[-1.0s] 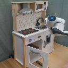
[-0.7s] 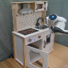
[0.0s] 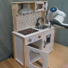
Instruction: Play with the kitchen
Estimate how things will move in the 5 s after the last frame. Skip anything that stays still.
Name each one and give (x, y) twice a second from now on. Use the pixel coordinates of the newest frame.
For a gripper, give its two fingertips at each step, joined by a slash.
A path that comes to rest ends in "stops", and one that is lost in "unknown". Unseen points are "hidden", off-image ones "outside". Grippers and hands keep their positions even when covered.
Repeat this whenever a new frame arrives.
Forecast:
small silver pot: (41, 28) (41, 28) (41, 28) (41, 28) (41, 28) (41, 28) (41, 28) (42, 28) (42, 28) (43, 27) (44, 25)
gripper: (49, 20)/(49, 26) (47, 20)/(46, 25) (45, 20)/(44, 24) (45, 20)/(44, 24) (44, 21)/(43, 24) (43, 23)/(42, 26) (43, 25)/(42, 28) (43, 27)/(42, 29) (43, 29)/(42, 31) (42, 29)/(42, 29) (42, 27)/(42, 27)

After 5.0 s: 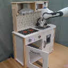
small silver pot: (44, 25) (42, 23) (38, 22) (35, 22) (32, 22) (31, 23) (29, 23) (27, 24) (25, 24) (24, 25) (25, 26)
gripper: (42, 27)/(42, 27) (41, 24)/(41, 24) (38, 23)/(38, 23) (35, 24)/(35, 24) (33, 24)/(33, 24) (32, 25)/(32, 25) (30, 26)/(30, 26) (29, 26)/(29, 26) (27, 27)/(27, 27) (26, 28)/(26, 28) (27, 29)/(27, 29)

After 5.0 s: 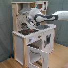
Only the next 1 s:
small silver pot: (25, 26) (25, 28) (25, 30)
gripper: (27, 29)/(27, 29) (28, 31)/(28, 31) (26, 29)/(29, 32)

